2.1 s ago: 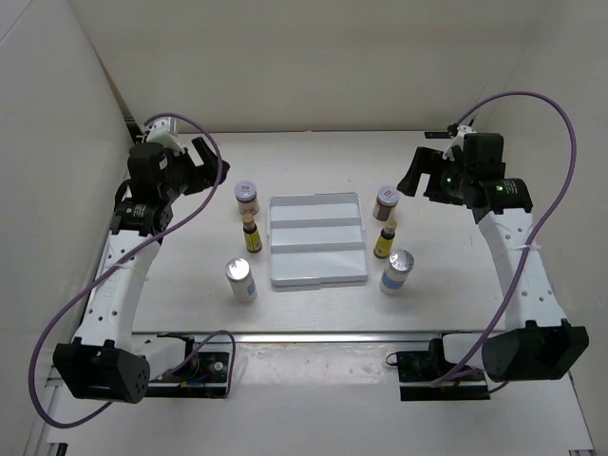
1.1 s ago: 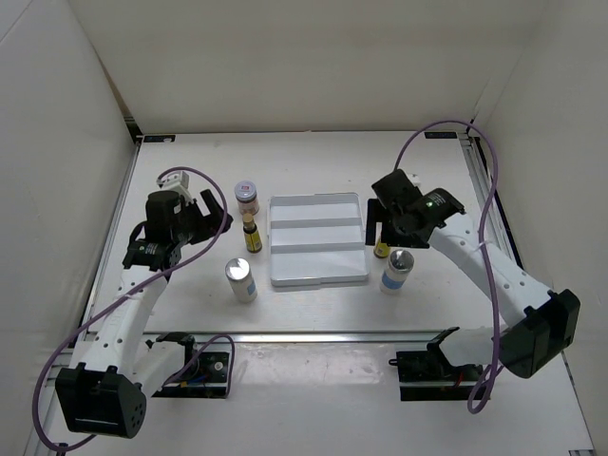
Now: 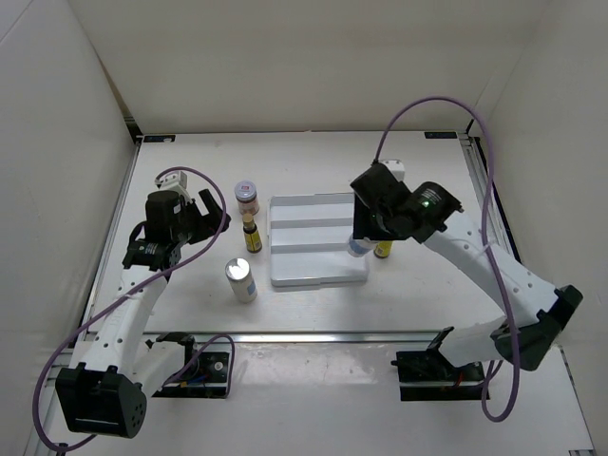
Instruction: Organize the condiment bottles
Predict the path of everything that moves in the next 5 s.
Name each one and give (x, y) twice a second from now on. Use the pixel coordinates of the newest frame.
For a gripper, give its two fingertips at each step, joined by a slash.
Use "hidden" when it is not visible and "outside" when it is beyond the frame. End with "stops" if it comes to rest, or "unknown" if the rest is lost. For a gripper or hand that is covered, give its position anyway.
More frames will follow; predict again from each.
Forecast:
silver-lidded shaker with blue label: (364, 235) (355, 254) stops
silver-lidded white shaker: (241, 280) (241, 280) (241, 280) (241, 280) (243, 279) (256, 268) (283, 252) (289, 254) stops
small yellow-label bottle: (385, 239) (385, 239) (385, 239) (385, 239) (385, 239) hidden (385, 239) (385, 239) (385, 239) (385, 238) (378, 226)
robot's left gripper: (200, 226)/(228, 217) (201, 222)/(230, 214) (211, 244)/(241, 237) (218, 273)/(250, 267) (228, 271)/(251, 267) (245, 240)/(269, 238) (275, 240)/(298, 240) (274, 237)/(306, 238) (208, 211)/(243, 208) (200, 233)/(234, 231) (201, 232)/(234, 230)
robot's right gripper: (359, 231)/(385, 232) (346, 252)/(369, 249) (336, 236)/(372, 233) (342, 232)/(380, 230) (353, 242)/(391, 240) (365, 249)/(404, 248) (378, 250)/(417, 251) (379, 252)/(418, 253) (391, 227)/(424, 230) (386, 222)/(395, 222) (381, 200)/(391, 200)

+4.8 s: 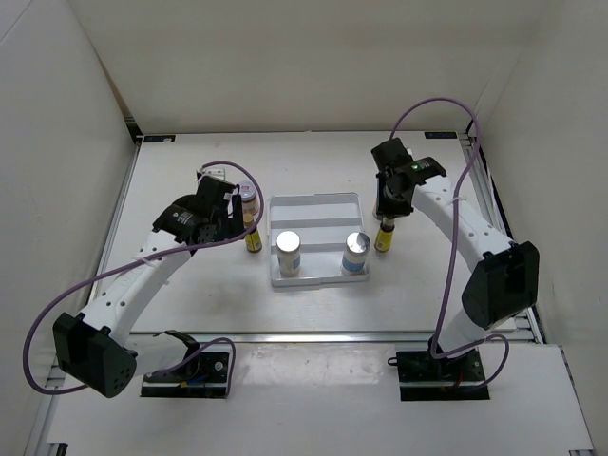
small yellow-label bottle: (385, 234) (365, 212) (348, 223) stops
robot's left gripper: (200, 232)/(234, 230) (201, 234)/(234, 232) (201, 234)/(234, 232) (201, 234)/(234, 232) (205, 218)/(239, 216) (217, 219)/(249, 215) (224, 214)/(255, 209) (238, 211)/(262, 207) (252, 215)/(264, 213) (254, 216)/(263, 215) (246, 218)/(271, 216)
robot's right gripper: (385, 214)/(395, 214) (366, 194)/(376, 194) (346, 205)/(356, 204) (344, 204)/(354, 203) (333, 203)/(366, 201) (347, 182)/(383, 182) (354, 192)/(390, 191) (354, 193)/(391, 192) (356, 196)/(392, 195) stops

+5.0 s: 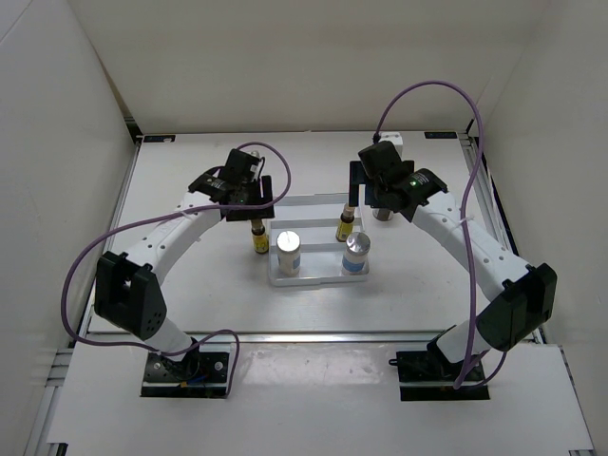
small yellow-label bottle: (259, 235) (259, 235) (264, 209) (273, 217) (277, 224) stops
dark sauce jar with white lid: (385, 203) (385, 203) (385, 203) (385, 203) (385, 203) (385, 203) (385, 203) (388, 200) (352, 193) (340, 201) (340, 201)
robot's left gripper: (247, 218)/(271, 216) (254, 217)/(263, 216) (256, 191)/(266, 190) (270, 194)/(280, 194) (271, 205)/(283, 204) (258, 205)/(289, 203) (208, 194)/(240, 189) (207, 202)/(240, 197) (209, 203)/(241, 199) (210, 205)/(242, 200) (218, 197)/(249, 193)
robot's right gripper: (358, 196)/(394, 196) (360, 198)/(396, 198) (361, 198)/(397, 198) (364, 199)/(400, 199) (371, 200)/(407, 202) (391, 193)/(425, 196) (379, 200)/(409, 202) (378, 197)/(399, 198) (339, 182)/(360, 180) (334, 198)/(354, 195) (335, 186)/(365, 183)

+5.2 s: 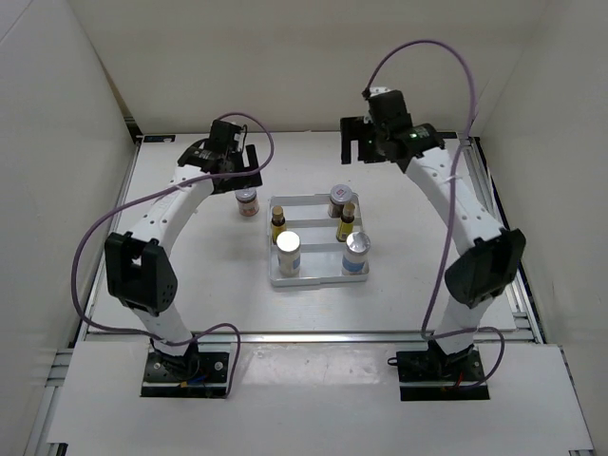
reddish sauce jar with white lid: (247, 199) (247, 196) (254, 189) (263, 182) hidden (272, 155) (275, 155) (275, 159) (275, 162) (267, 165) (257, 177)
robot's left gripper: (226, 190)/(256, 185) (237, 204)/(263, 200) (240, 194)/(259, 191) (268, 193)/(280, 193) (266, 183)/(289, 182) (239, 141)/(264, 136) (260, 144)/(283, 137) (266, 155)/(287, 147) (274, 159)/(291, 154) (258, 167)/(276, 162) (245, 170)/(264, 167)
robot's right gripper: (344, 157)/(377, 154) (356, 168)/(390, 166) (365, 171)/(399, 169) (365, 175)/(399, 174) (366, 179)/(401, 177) (369, 184)/(403, 182) (368, 193)/(401, 191) (373, 192)/(405, 192) (384, 190)/(416, 193) (378, 190)/(409, 194) (380, 183)/(411, 187)

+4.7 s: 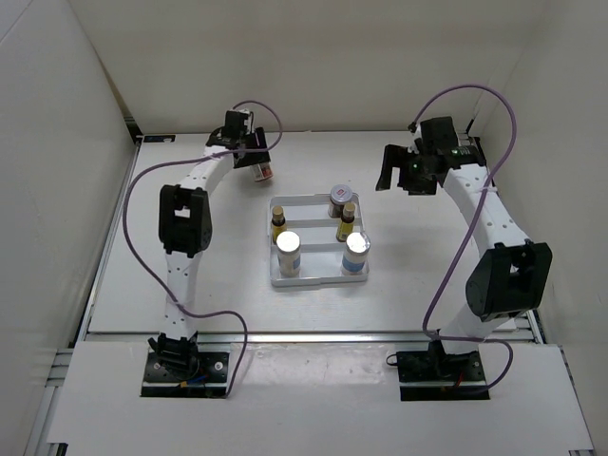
reddish sauce jar with white lid: (261, 166) (254, 183) (244, 194) (239, 202) (237, 202) (238, 202) (239, 201) (255, 180) (278, 181) (287, 190) (283, 197)
robot's left gripper: (250, 164)/(269, 160) (244, 177)/(263, 176) (230, 185)/(251, 186) (217, 174)/(246, 174) (221, 154)/(250, 155) (225, 193)/(251, 192) (229, 194)/(250, 193) (235, 167)/(257, 166) (275, 170)/(295, 171) (277, 181)/(297, 182) (273, 184)/(294, 186)
robot's right gripper: (378, 188)/(408, 192) (381, 184)/(412, 188) (380, 189)/(410, 193) (381, 189)/(412, 193) (381, 190)/(411, 195) (380, 199)/(410, 205) (381, 201)/(411, 206) (381, 201)/(411, 206) (381, 201)/(412, 206) stops

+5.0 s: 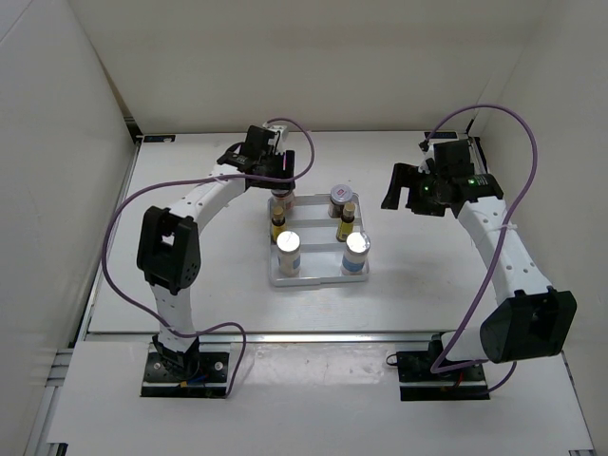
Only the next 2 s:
robot's left gripper: (273, 184)/(294, 186) (272, 189)/(293, 191) (271, 197)/(292, 199) (267, 200)/(295, 203) (243, 143)/(274, 145)
robot's right gripper: (383, 205)/(414, 210) (383, 206)/(414, 211) (383, 208)/(414, 213) (383, 209)/(414, 214) (394, 201)/(427, 207)

